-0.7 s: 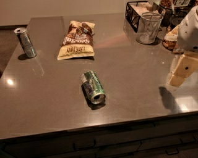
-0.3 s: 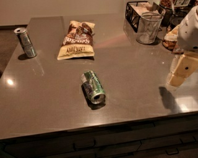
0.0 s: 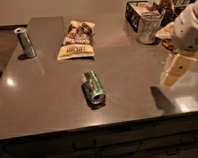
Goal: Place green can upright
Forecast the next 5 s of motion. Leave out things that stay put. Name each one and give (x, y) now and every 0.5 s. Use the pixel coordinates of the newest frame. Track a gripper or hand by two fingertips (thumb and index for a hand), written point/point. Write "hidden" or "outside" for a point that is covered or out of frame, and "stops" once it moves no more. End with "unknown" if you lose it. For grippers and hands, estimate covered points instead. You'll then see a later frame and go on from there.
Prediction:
green soda can: (93, 87) (93, 87) (93, 87) (93, 87) (93, 87) (93, 87) (93, 87) (93, 87) (93, 87) (94, 85) (96, 80)
robot gripper: (156, 35)/(163, 87) (132, 36)/(151, 88) (109, 43)/(140, 89) (90, 54)/(132, 91) (79, 67)/(128, 95) (74, 74)/(124, 98) (70, 81)/(120, 100) (69, 87)/(116, 101) (77, 91)/(109, 101) (82, 92)/(105, 99) (82, 84)/(103, 94)

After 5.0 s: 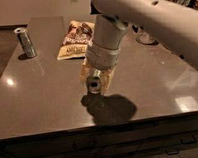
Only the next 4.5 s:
green soda can: (96, 80) (95, 75) (94, 73) (94, 72) (94, 72) (95, 71) (94, 69) (93, 70) (113, 76) (133, 81)
robot gripper: (82, 84)/(103, 94) (80, 74)/(97, 88) (80, 68)/(93, 82) (81, 64)/(90, 76) (81, 59)/(86, 70) (86, 56)/(88, 67) (88, 52)/(89, 64) (88, 50)/(86, 61) (90, 47)/(92, 66) (92, 44)/(98, 71)
human hand: outside (106, 6)/(108, 7) (109, 5)/(111, 7) (112, 5)/(114, 6) (116, 5)/(118, 5) (113, 4)/(114, 5) (113, 1)/(113, 4) (100, 1)/(101, 4) outside outside

